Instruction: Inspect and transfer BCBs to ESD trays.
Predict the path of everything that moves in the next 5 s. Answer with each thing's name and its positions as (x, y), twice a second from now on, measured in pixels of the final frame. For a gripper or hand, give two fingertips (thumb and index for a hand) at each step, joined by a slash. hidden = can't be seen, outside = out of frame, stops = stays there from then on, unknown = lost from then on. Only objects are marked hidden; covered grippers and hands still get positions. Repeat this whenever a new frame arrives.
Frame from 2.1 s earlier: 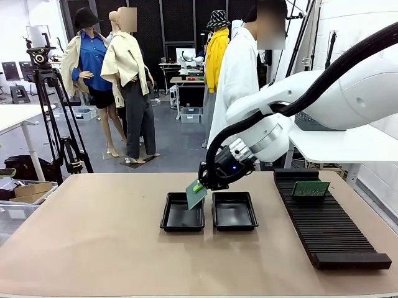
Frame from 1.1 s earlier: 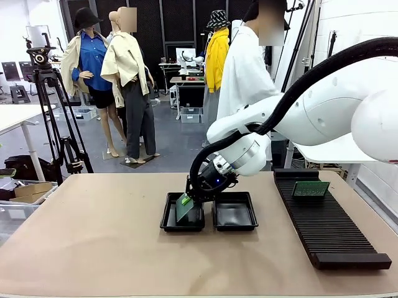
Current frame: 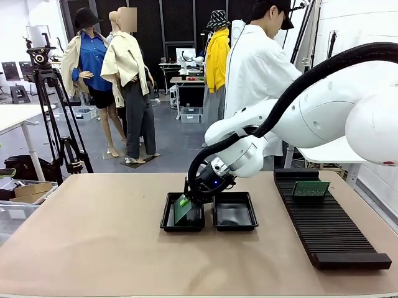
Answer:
robot's left gripper: (0, 149)/(14, 172) (0, 149)/(14, 172) (0, 149)/(14, 172) (0, 149)/(14, 172) (0, 149)/(14, 172) (0, 149)/(14, 172) (0, 149)/(14, 172) (0, 149)/(14, 172) (1, 149)/(14, 172) (26, 149)/(35, 171) (70, 151)/(67, 170)
robot's right gripper: (182, 205)/(181, 205) (180, 205)/(179, 204) (181, 206)/(171, 200) (187, 202)/(165, 192) (192, 197)/(168, 189) (192, 198)/(168, 189) (192, 198)/(168, 189) (192, 198)/(168, 189) (192, 197)/(168, 189) (205, 180)/(180, 172) (229, 165)/(206, 153)

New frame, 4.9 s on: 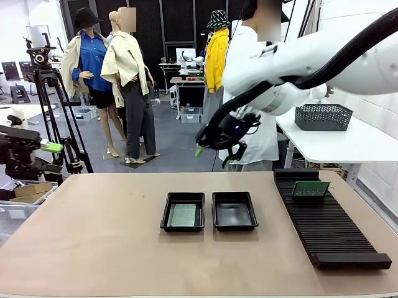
hand on the left: outside outside outside (318, 82)/(322, 81) (316, 81)/(319, 83) (310, 83)/(313, 84) (306, 96)/(309, 98) (303, 100)/(307, 102) (293, 80)/(295, 83) outside outside
hand on the right: (331, 88)/(334, 91) outside outside (318, 88)/(321, 91) (315, 86)/(317, 89) (310, 88)/(313, 90) (306, 97)/(308, 101) (304, 101)/(306, 104) (297, 108)/(299, 112) (260, 150)/(258, 153) (245, 158)/(242, 161)
robot's left gripper: (62, 151)/(62, 170) (105, 161)/(91, 176) (137, 183)/(115, 193) (160, 199)/(134, 206) (174, 204)/(148, 209) (178, 205)/(152, 209) (177, 209)/(151, 212) (178, 212)/(153, 214) (176, 215)/(156, 216) (172, 216)/(162, 217) (168, 216)/(168, 217)
robot's right gripper: (223, 167)/(199, 156) (257, 159)/(235, 144) (289, 164)/(271, 144) (312, 166)/(299, 145) (319, 173)/(310, 150) (323, 183)/(317, 159) stops

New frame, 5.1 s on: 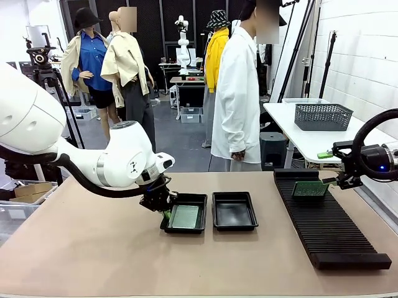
green circuit board: (185, 217) (185, 217) (182, 216) (173, 217) (157, 215) (139, 214) (121, 213) (104, 211) (88, 211) (77, 212) (69, 211)
black plastic tray: (185, 214) (185, 214) (182, 213) (172, 213) (154, 210) (135, 209) (116, 209) (99, 207) (82, 207) (71, 208) (63, 208)
hand on the right: (243, 157)/(240, 161) (252, 156)/(248, 159) (257, 155)/(253, 158) (260, 156)/(256, 159) (262, 157)/(259, 160) stops
robot's left gripper: (168, 217)/(168, 217) (168, 217)/(168, 217) (168, 216)/(167, 217) (155, 212)/(154, 212) (136, 210)/(136, 210) (118, 209)/(117, 209) (96, 209)/(95, 209) (80, 207)/(80, 207) (64, 206)/(63, 206) (49, 210)/(48, 211) (41, 210)/(40, 211)

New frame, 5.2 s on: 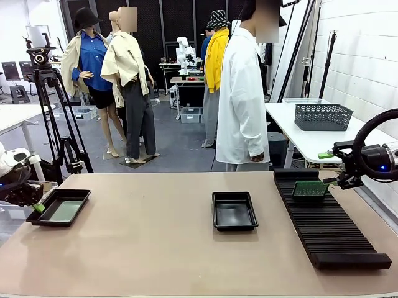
robot's left gripper: (41, 210)/(41, 210) (48, 203)/(41, 205) (51, 190)/(35, 196) (55, 184)/(34, 192) (53, 185)/(31, 193) (53, 185)/(32, 193) (54, 185)/(33, 193) (50, 170)/(39, 187) (37, 167)/(36, 189) (28, 166)/(35, 188) (28, 166)/(35, 188)

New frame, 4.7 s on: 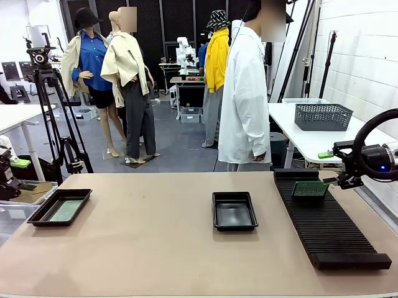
robot's right gripper: (323, 182)/(319, 158) (323, 182)/(319, 158) (318, 172)/(308, 154) (317, 163)/(304, 155) (314, 157)/(314, 164) (314, 165)/(322, 175) (313, 165)/(322, 178) (311, 172)/(319, 185) (311, 181)/(319, 194) (311, 181)/(319, 194) (312, 185)/(317, 192)

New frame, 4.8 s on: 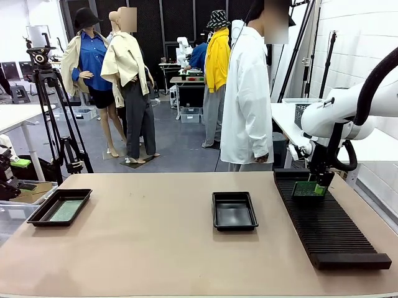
green circuit board: (310, 189) (310, 188) (310, 188) (310, 181) (310, 173) (310, 172) (302, 172) (290, 170) (278, 169) (266, 174) (254, 184)
robot's right gripper: (312, 183)/(318, 193) (313, 187)/(314, 190) (313, 188)/(314, 188) (315, 182)/(315, 183) (313, 169)/(313, 169) (316, 173)/(316, 174) (303, 171)/(303, 171) (293, 171)/(292, 171) (278, 169)/(277, 169) (265, 174)/(264, 173) (251, 186)/(251, 185)

